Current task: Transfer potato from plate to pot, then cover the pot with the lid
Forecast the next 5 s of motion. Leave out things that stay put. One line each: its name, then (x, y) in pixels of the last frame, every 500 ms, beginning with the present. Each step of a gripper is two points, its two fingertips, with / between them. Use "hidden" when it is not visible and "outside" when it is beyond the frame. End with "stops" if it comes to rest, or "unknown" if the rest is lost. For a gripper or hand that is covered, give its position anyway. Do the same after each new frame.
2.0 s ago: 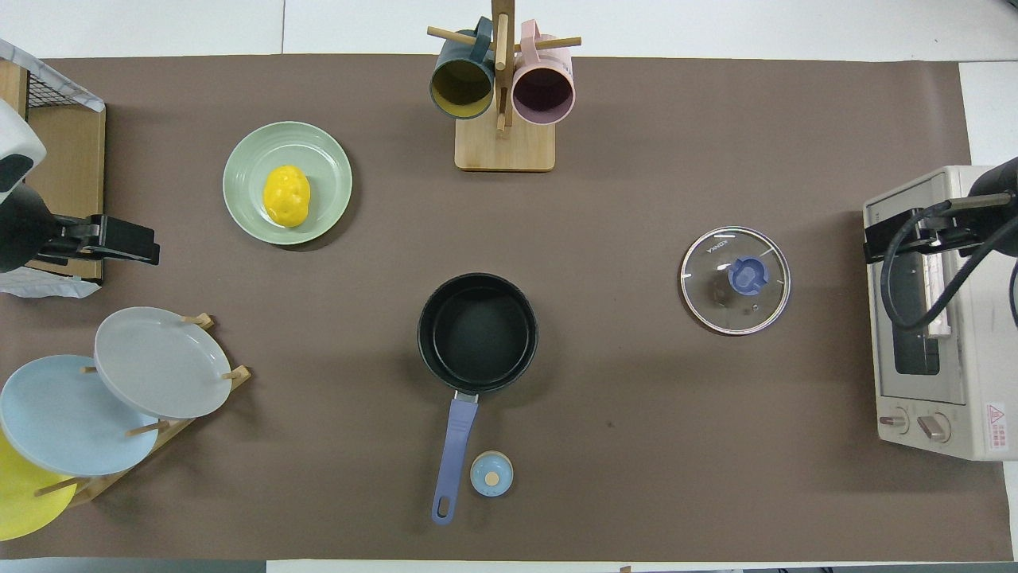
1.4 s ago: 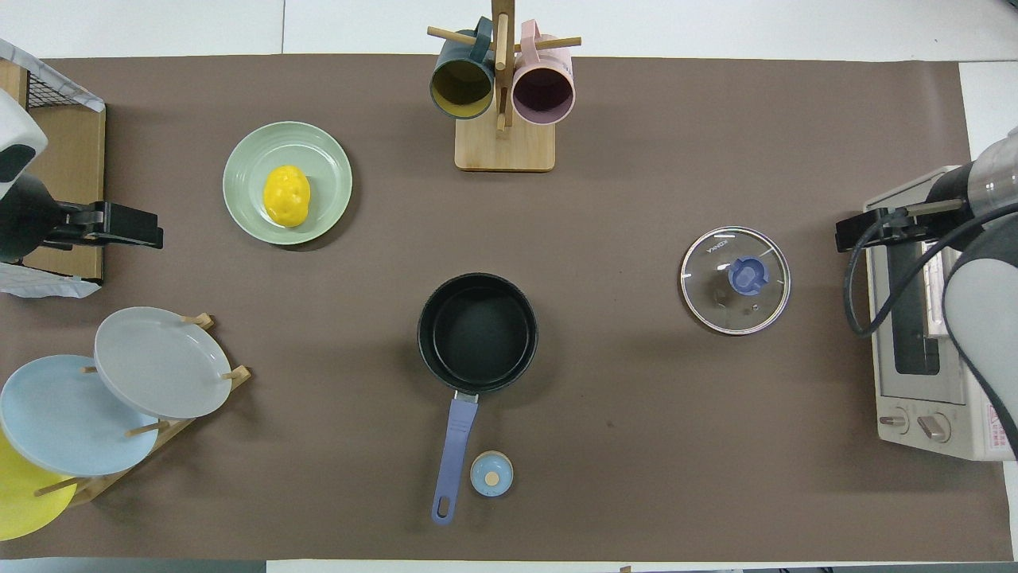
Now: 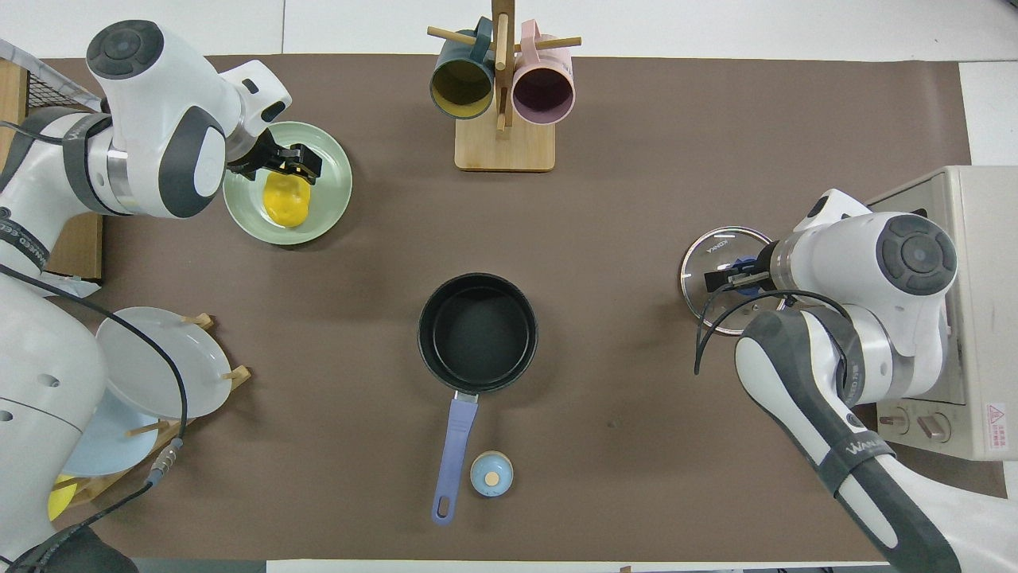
yellow potato: (286, 196) (286, 197) (350, 234) (443, 308) (479, 350) (482, 357) (481, 356) (480, 355) (480, 355) (480, 355) hidden
glass lid with blue knob: (735, 280) (735, 280) (736, 280) (736, 282) (741, 277) (743, 267) (729, 266) (698, 272) (612, 295) (541, 318) hidden
robot's left gripper: (313, 184)/(258, 180) (302, 185)/(266, 183) (331, 186)/(287, 190) (480, 295)/(439, 300) (496, 337)/(458, 341) (498, 342)/(460, 346) (501, 342)/(460, 346) (462, 299)/(397, 307) (238, 245)/(156, 255) (164, 243)/(79, 252) (163, 247)/(77, 256)
robot's right gripper: (770, 265)/(716, 280) (769, 266)/(725, 278) (770, 266)/(727, 278) (767, 267)/(728, 277) (774, 258)/(733, 270) (784, 248)/(739, 263) (751, 248)/(705, 263) (744, 249)/(698, 264) (615, 288)/(565, 298) (516, 316)/(469, 323) (505, 323)/(460, 329)

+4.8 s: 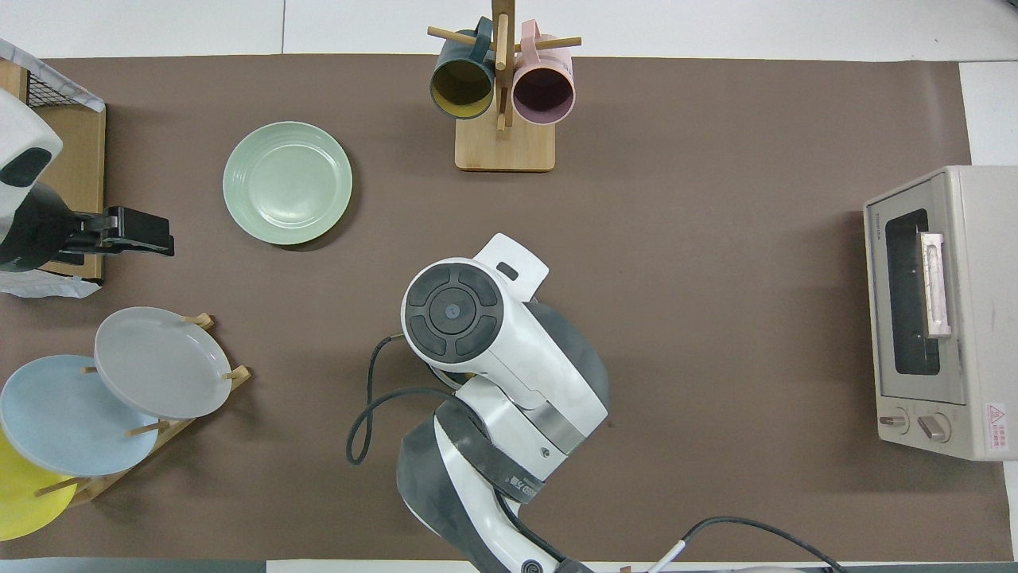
robot's right gripper: (505, 322)/(460, 329) (501, 326)/(456, 334) (497, 326)/(453, 334) (498, 323)/(454, 332) (509, 323)/(454, 334) (532, 306)/(466, 316) (663, 256)/(581, 266) (942, 225)/(856, 247) (934, 242)/(849, 264) (969, 246)/(882, 262) (976, 245)/(888, 260)

